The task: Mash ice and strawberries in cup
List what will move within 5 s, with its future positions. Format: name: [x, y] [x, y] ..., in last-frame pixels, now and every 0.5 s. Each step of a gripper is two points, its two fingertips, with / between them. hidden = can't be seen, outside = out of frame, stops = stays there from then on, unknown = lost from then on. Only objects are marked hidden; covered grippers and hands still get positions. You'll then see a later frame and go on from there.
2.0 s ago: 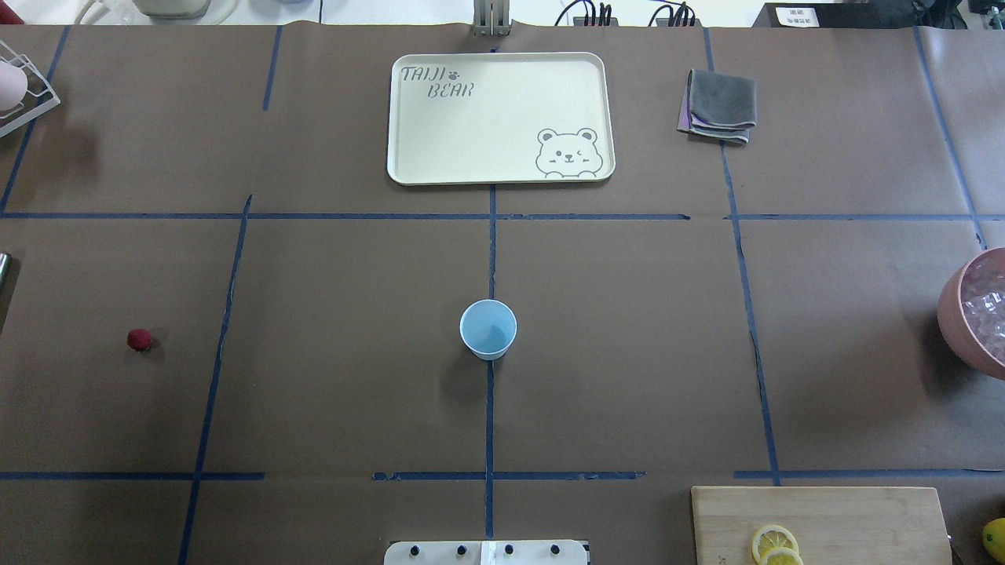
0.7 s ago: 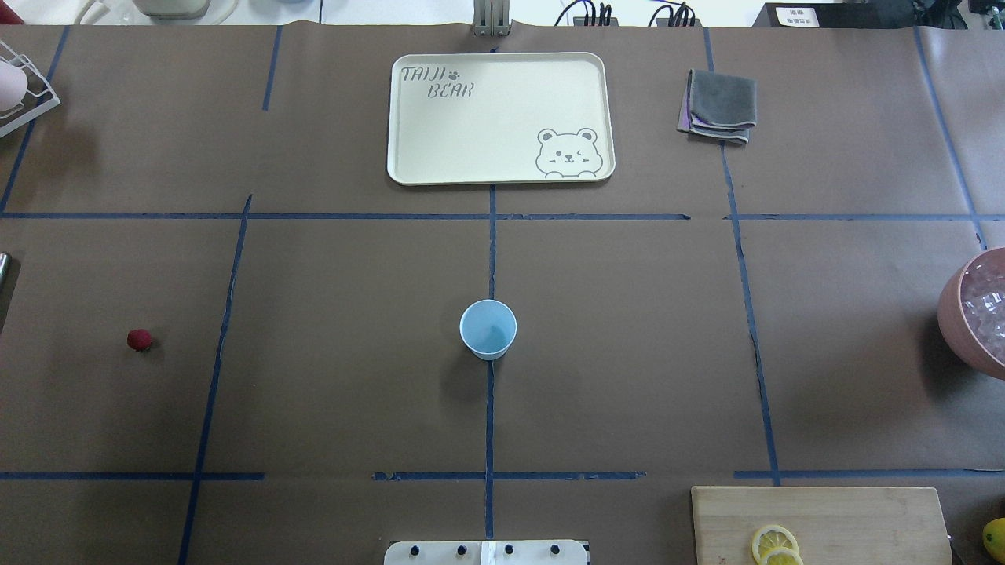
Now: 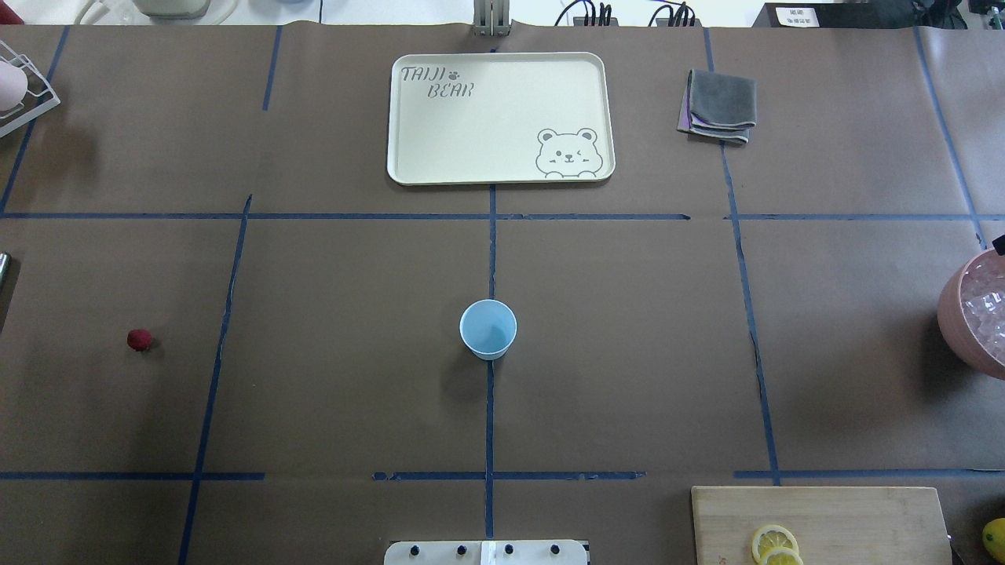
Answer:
clear ice cube: [988, 331] [988, 331] [988, 331] [988, 331] [988, 331] [988, 331] [996, 335] [984, 316] [931, 265] [762, 208] [674, 246]
robot's right gripper: [1000, 250]/outside [992, 284]/outside [978, 307]/outside [985, 324]/outside [978, 330]/outside [985, 326]/outside [995, 329]/outside [989, 317]/outside [926, 253]/[942, 263] [744, 201]/[758, 214] [555, 242]/[569, 254]

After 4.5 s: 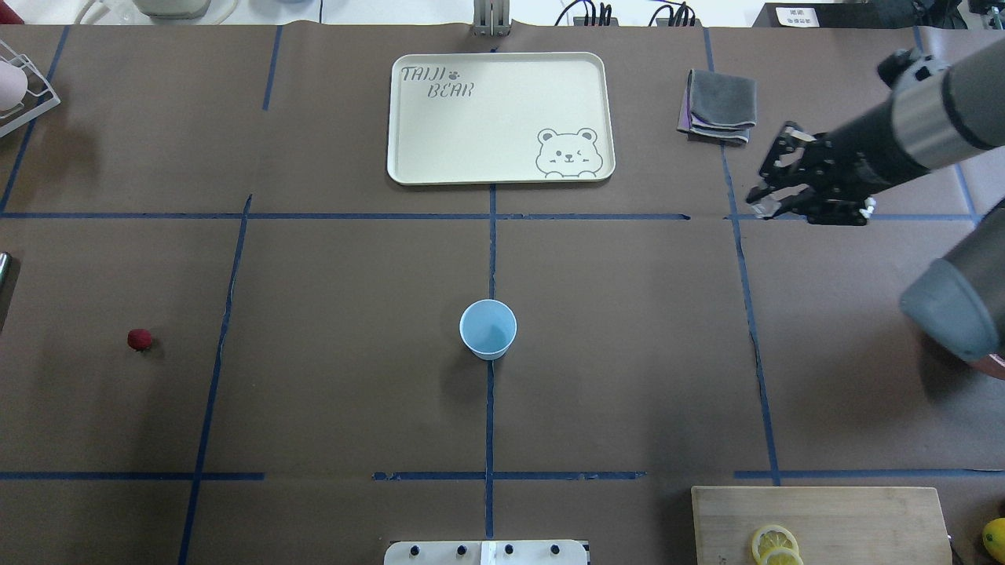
clear ice cube: [765, 207] [677, 244] [588, 282] [500, 319] [493, 332] stops
robot's right gripper: [751, 201]/[765, 214] [559, 240]/[574, 253] [486, 274]/[500, 285] [478, 305]/[492, 315] [480, 313]/[502, 329] [472, 297]/[524, 335] [612, 255]/[667, 295] [814, 263]/[880, 289] [984, 288]/outside outside outside

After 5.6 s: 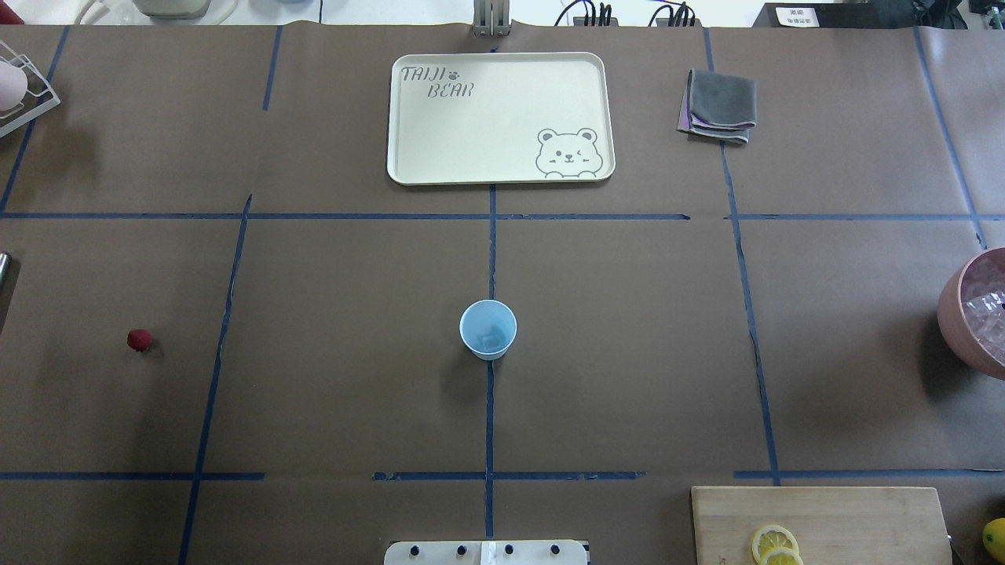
clear ice cube: [992, 312] [992, 312] [992, 312] [995, 311] [993, 307] [940, 281] [816, 262] [603, 290] [504, 306] [487, 320] [481, 335]
robot's right gripper: outside [1000, 321]/outside [1001, 323]/outside [1003, 321]/outside outside [981, 283]/[996, 281] [811, 255]/[825, 260] [590, 284]/[604, 292] [492, 297]/[505, 306] [482, 321]/[495, 330] [474, 313]/[512, 339]

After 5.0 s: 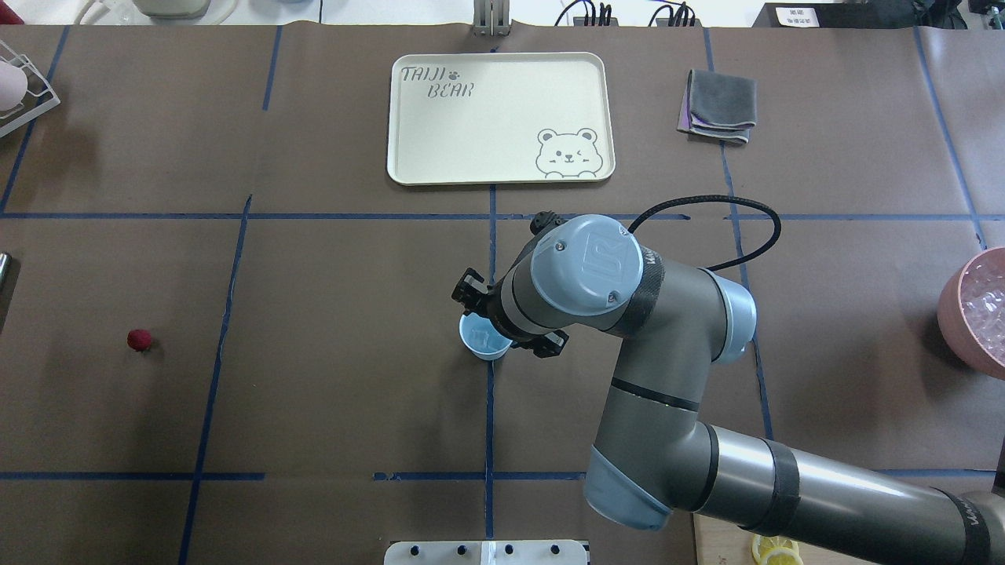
robot's right gripper: [474, 311]/[514, 338] [565, 274]/[608, 308] [770, 242]/[815, 277] [946, 261]/outside [993, 279]/outside [1003, 295]/outside outside outside outside outside outside

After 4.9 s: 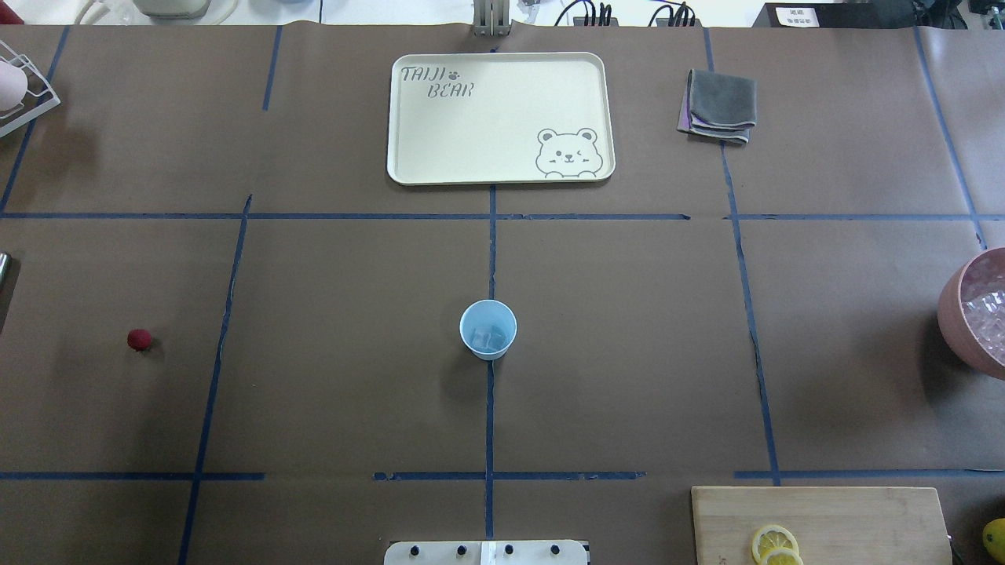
clear ice cube: hidden [878, 253] [635, 267] [505, 315] [489, 330] [482, 332] stops
robot's left gripper: outside outside outside outside outside outside outside outside/[36, 267] [66, 317]/[127, 320] [99, 336]/[159, 340] [108, 335]/[166, 339]
robot's right gripper: outside [882, 227]/[896, 237] [618, 267]/[631, 276] [497, 316]/[510, 324] [487, 323]/[500, 331] [480, 310]/[504, 325] [519, 246]/[574, 285] [708, 187]/[769, 221] [800, 177]/[864, 204] stops

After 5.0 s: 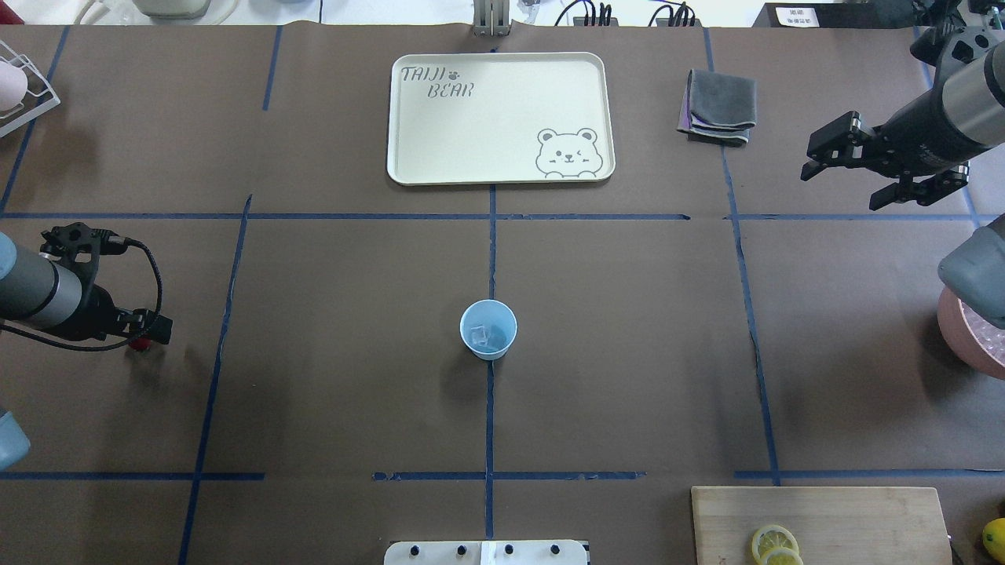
red strawberry: [140, 339] [140, 339] hidden hidden [413, 312] [451, 330] [483, 333] [490, 328] stops
robot's left gripper: [109, 334]/[167, 339] [113, 334]/[169, 339] [124, 338]/[165, 341] [168, 343]/[187, 344] [335, 300]/[354, 296] [457, 337]/[477, 333] [481, 337]/[501, 332] [484, 316]/[504, 311] [466, 314]/[508, 304] [365, 289]/[410, 284] [164, 258]/[210, 263]

